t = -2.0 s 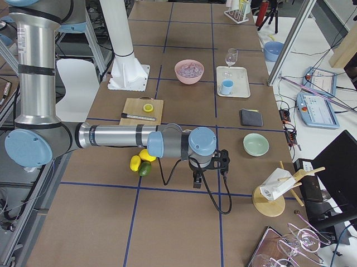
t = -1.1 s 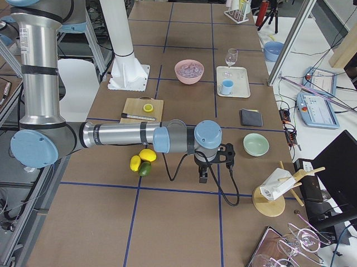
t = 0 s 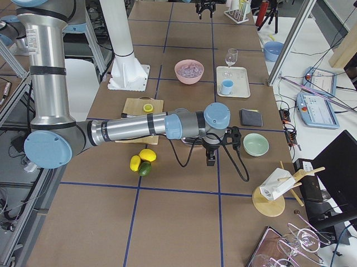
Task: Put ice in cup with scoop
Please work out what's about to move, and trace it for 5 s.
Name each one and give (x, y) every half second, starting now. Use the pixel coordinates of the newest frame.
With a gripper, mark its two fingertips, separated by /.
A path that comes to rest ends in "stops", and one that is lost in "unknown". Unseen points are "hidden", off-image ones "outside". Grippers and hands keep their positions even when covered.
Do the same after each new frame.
metal scoop: (190, 138) (190, 138) (190, 138) (190, 138) (190, 138) (190, 138) (190, 138) (191, 137) (200, 122) (206, 108) (209, 95)
robot's left gripper: (210, 21)/(200, 22) (201, 37)/(190, 35) (196, 44)/(185, 41) (194, 47)/(183, 43) (194, 47)/(183, 44) (194, 47)/(183, 44) (194, 47)/(183, 44) (194, 47)/(183, 44) (195, 47)/(184, 44) stops
robot's right gripper: (208, 142)/(209, 160) (205, 132)/(206, 149) (197, 123)/(196, 138) (183, 122)/(180, 135) (176, 128)/(172, 141) (172, 130)/(169, 142) (171, 135)/(169, 141) (172, 134)/(171, 137) (182, 119)/(181, 122) (189, 109)/(190, 112) (197, 97)/(199, 100)

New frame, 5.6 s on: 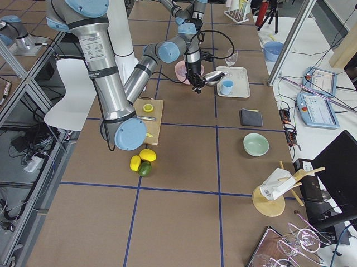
metal scoop: (211, 80) (197, 78) (193, 76) (191, 74) (188, 73) (189, 71) (190, 69) (190, 68) (188, 68) stops
robot's left gripper: (198, 48)/(186, 45) (195, 51)/(184, 48) (194, 58)/(183, 56) (195, 64)/(183, 62) (194, 66)/(182, 65) stops
robot's right gripper: (197, 92)/(199, 94) (188, 89)/(191, 90) (179, 86)/(182, 87) (177, 84)/(181, 84) (179, 80)/(182, 81) (182, 79)/(185, 79) (186, 76)/(189, 76) (186, 72)/(189, 72) (183, 72)/(187, 72) stops

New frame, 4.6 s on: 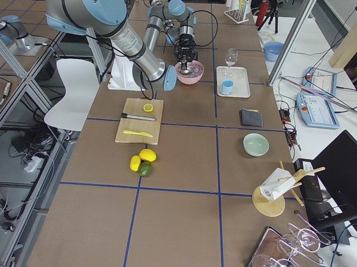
robot's right gripper: (182, 70)/(185, 70) (183, 70)/(186, 70) (183, 71)/(186, 71) (182, 72)/(185, 72) (183, 73)/(187, 73) (185, 79)/(188, 78) (186, 83)/(189, 83) (186, 82)/(189, 82) (185, 82)/(188, 81) (185, 79)/(189, 79) (187, 79)/(190, 79)

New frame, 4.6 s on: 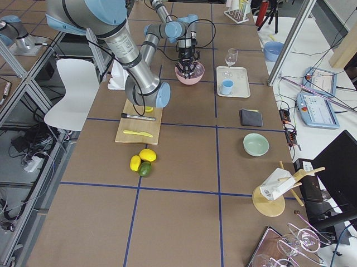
metal scoop: (189, 72) (190, 72) (191, 71) (193, 70) (196, 68) (203, 59) (211, 62) (219, 65) (220, 72) (219, 79) (218, 85)
robot's left gripper: (194, 66)/(183, 65) (196, 65)/(184, 65) (197, 65)/(185, 64) (198, 64)/(186, 63) (198, 63)/(187, 63) (204, 56)/(192, 56) (212, 44)/(201, 45) (218, 30)/(208, 32) (222, 6)/(215, 10) outside/(213, 0) outside
robot's right gripper: (186, 79)/(189, 79) (188, 80)/(191, 80) (189, 83)/(193, 83) (191, 82)/(194, 82) (191, 79)/(195, 80) (195, 74)/(199, 74) (206, 73)/(209, 74) (209, 76)/(212, 78) (208, 92)/(211, 94) (205, 95)/(207, 97) (204, 92)/(206, 93)

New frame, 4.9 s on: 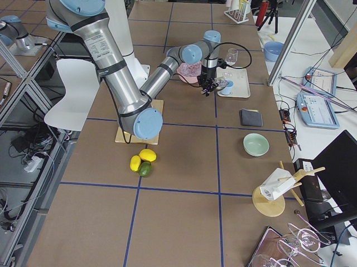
metal scoop: (218, 85) (219, 83) (219, 81) (219, 79) (217, 79) (216, 78) (218, 90) (220, 102) (218, 115) (211, 128) (201, 127)
robot's right gripper: (204, 93)/(206, 94) (205, 88)/(207, 89) (205, 83)/(208, 84) (204, 81)/(206, 82) (202, 79)/(205, 81) (202, 80)/(204, 81) (204, 86)/(206, 88) (204, 102)/(205, 104) (195, 119)/(196, 121) (190, 128)/(190, 131) (179, 124)/(178, 127)

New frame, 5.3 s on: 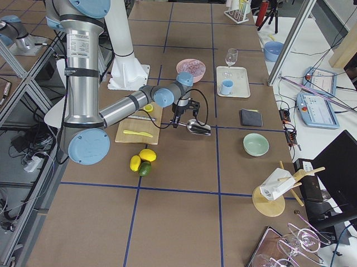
metal scoop: (195, 127) (191, 128) (190, 130) (189, 131) (189, 132) hidden hidden hidden hidden hidden hidden
robot's right gripper: (174, 125)/(174, 128) (170, 127)/(170, 130) (169, 129)/(169, 132) (172, 122)/(170, 132) (187, 117)/(186, 130) (197, 123)/(198, 137) (200, 141)/(202, 158) (203, 158)/(205, 175) (207, 162)/(207, 182) (202, 160)/(200, 179) (199, 164)/(199, 184)

